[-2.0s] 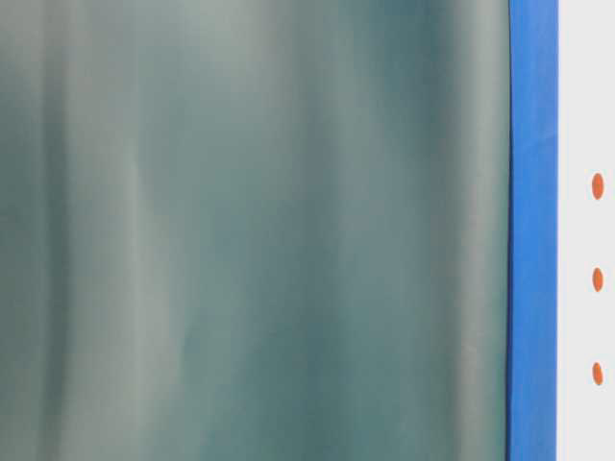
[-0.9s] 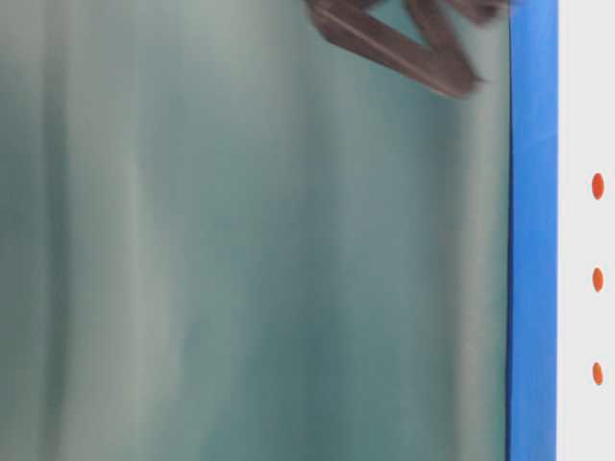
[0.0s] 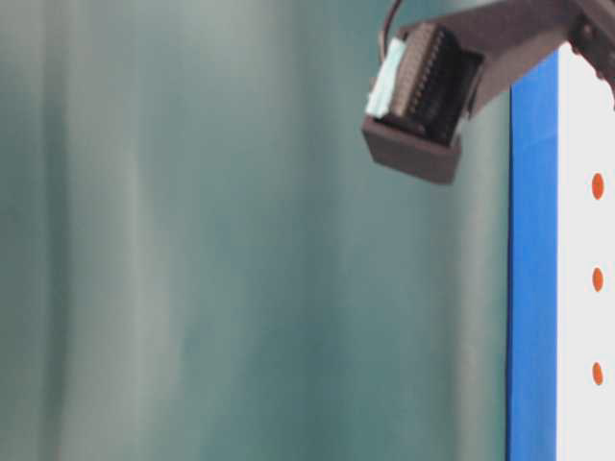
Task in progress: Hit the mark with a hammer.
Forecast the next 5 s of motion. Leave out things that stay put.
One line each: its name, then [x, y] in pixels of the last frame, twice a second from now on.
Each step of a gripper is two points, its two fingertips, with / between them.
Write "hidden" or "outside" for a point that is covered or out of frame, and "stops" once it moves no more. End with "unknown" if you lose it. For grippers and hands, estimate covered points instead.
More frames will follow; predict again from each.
wooden mallet: hidden hidden hidden [450, 307] [416, 293] [375, 279] [312, 274] [291, 274] [290, 274] stops
robot's left gripper: outside outside outside outside outside outside outside outside outside outside [227, 431]/[149, 459]
robot's right gripper: outside outside outside [433, 200]/[436, 205] [403, 235]/[403, 233] [369, 246]/[366, 244] [307, 264]/[295, 264] [291, 268]/[277, 268] [290, 269]/[275, 268] [286, 269]/[272, 269] [284, 269]/[270, 268]

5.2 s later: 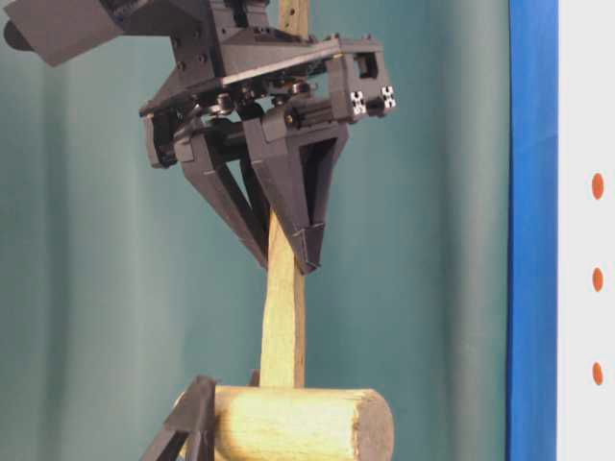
wooden mallet: [285, 274] [290, 274] [306, 277] [343, 283] [361, 288] [361, 292] [358, 292] [358, 292] [360, 272] [361, 246] [370, 230]
robot's left gripper: [235, 404]/[160, 424] [230, 404]/[187, 412] [234, 404]/[191, 411] [250, 408]/[226, 417] [249, 411]/[246, 425] [241, 419]/[238, 437] [241, 418]/[238, 437] [250, 419]/[246, 437] [251, 413]/[243, 447] outside outside
robot's right gripper: [285, 269]/[271, 269] [285, 269]/[271, 268] [304, 267]/[283, 267] [347, 256]/[279, 258] [356, 251]/[309, 251] [411, 269]/[369, 260] [387, 267]/[383, 266] [387, 267]/[383, 266] [385, 267]/[382, 266] [396, 195]/[393, 195] [399, 177]/[397, 177]

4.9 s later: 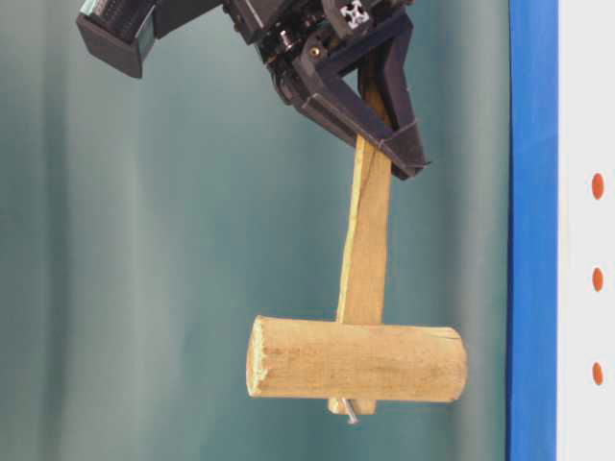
wooden mallet: [365, 229] [392, 237] [419, 245] [494, 253] [423, 201] [381, 156] [377, 135] [373, 114] [436, 106] [471, 112] [408, 116]
robot's right gripper: [399, 176]/[397, 176] [394, 201]/[392, 200] [443, 204]/[441, 203] [564, 203]/[560, 201] [429, 132]/[427, 132] [428, 114]/[427, 114] [561, 101]/[557, 100] [434, 30]/[432, 30] [463, 5]/[461, 5] [561, 12]/[558, 13] [408, 13]/[408, 14]

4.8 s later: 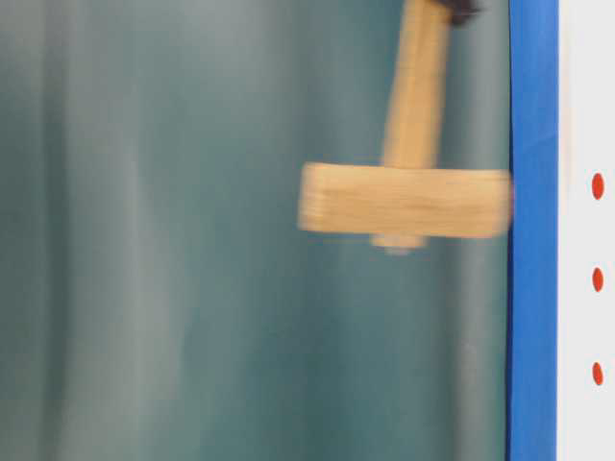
wooden mallet: [414, 115] [399, 117] [393, 175] [392, 261] [394, 280] [396, 280] [396, 280] [396, 280] [403, 283] [415, 288] [428, 293]
robot's left gripper: outside outside outside outside outside outside [307, 428]/[310, 449] [326, 434]/[332, 449] [322, 435]/[327, 450] [332, 440]/[327, 452] outside/[310, 451]
robot's right gripper: [444, 22]/[443, 22] [422, 13]/[421, 14] [425, 128]/[424, 127] [417, 268]/[415, 266] [419, 271]/[417, 269] [419, 271]/[417, 269] [417, 271]/[416, 269] [419, 271]/[418, 269] [424, 271]/[422, 266] [412, 286]/[399, 261] [398, 287]/[380, 265]

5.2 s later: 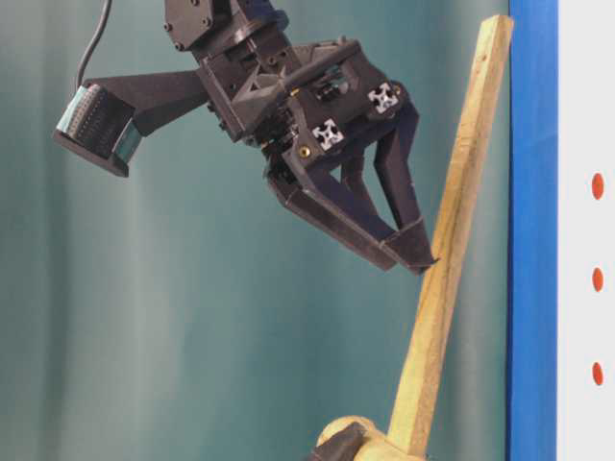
wooden mallet: [434, 298] [428, 297] [424, 296] [424, 296] [429, 279] [427, 265] [433, 259] [488, 279] [584, 279] hidden hidden
robot's left gripper: outside/[319, 452] outside/[318, 457] outside/[311, 455] outside/[288, 449] outside outside outside outside stops
robot's right gripper: [400, 287]/[378, 268] [456, 316]/[426, 300] [442, 309]/[436, 306] [441, 310]/[435, 307] [440, 256]/[434, 255] [421, 183]/[417, 183] [430, 177]/[427, 178] [505, 187]/[500, 189] outside/[613, 235] outside outside

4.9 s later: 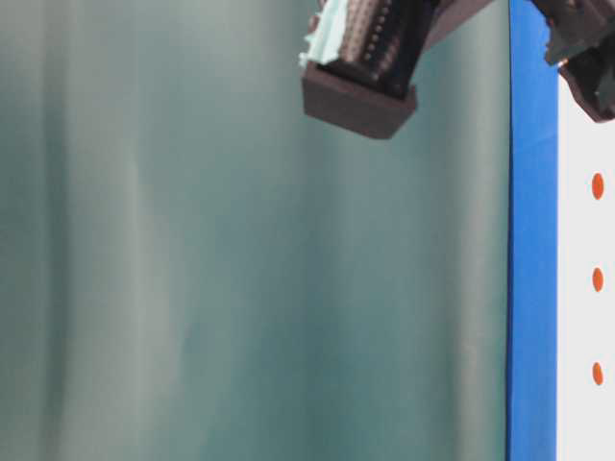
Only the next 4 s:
robot's right gripper: outside outside outside outside outside [431, 184]/[430, 174] [259, 28]/[289, 60] outside outside

